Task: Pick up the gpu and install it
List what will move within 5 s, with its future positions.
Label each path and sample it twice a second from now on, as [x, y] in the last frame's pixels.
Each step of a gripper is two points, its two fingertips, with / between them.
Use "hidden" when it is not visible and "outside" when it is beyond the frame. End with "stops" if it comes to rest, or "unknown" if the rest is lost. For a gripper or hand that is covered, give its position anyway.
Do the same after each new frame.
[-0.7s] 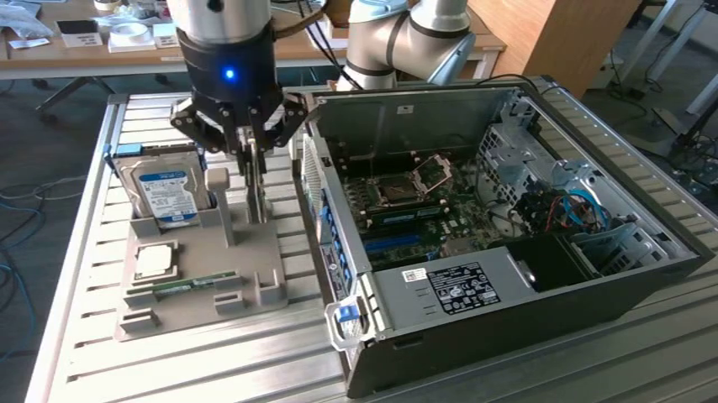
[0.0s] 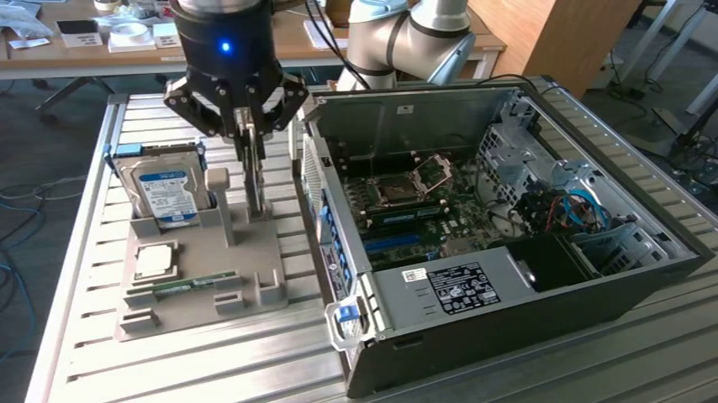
graphics card: [251, 163] [250, 155] [249, 150] [248, 147] [250, 146] [258, 143] [267, 138] [275, 132] [286, 128] [298, 124] [308, 121]
gripper: [260, 157]/[245, 158] [259, 148]/[244, 150] [258, 142]/[243, 144] [258, 141]/[243, 143] [259, 141]/[244, 142] [266, 140]/[250, 142] [277, 139]/[261, 140] [284, 134]/[269, 136] [288, 128]/[273, 129] [300, 125]/[285, 126] [315, 122]/[300, 123]

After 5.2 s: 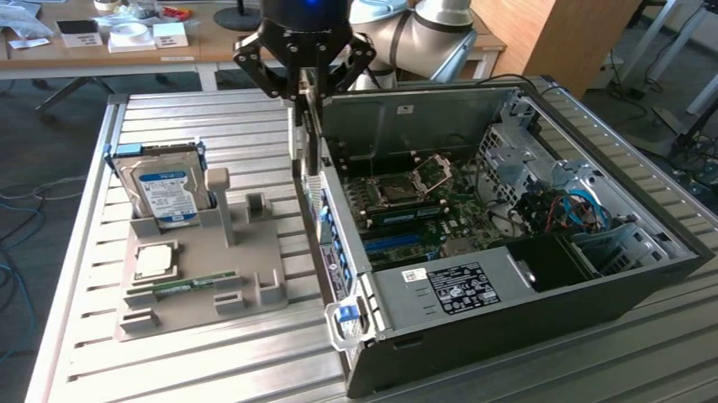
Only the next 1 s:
graphics card: [311, 121] [335, 119] [348, 118]
gripper: [320, 121]/[305, 122] [337, 118]/[323, 119] [350, 115]/[336, 116]

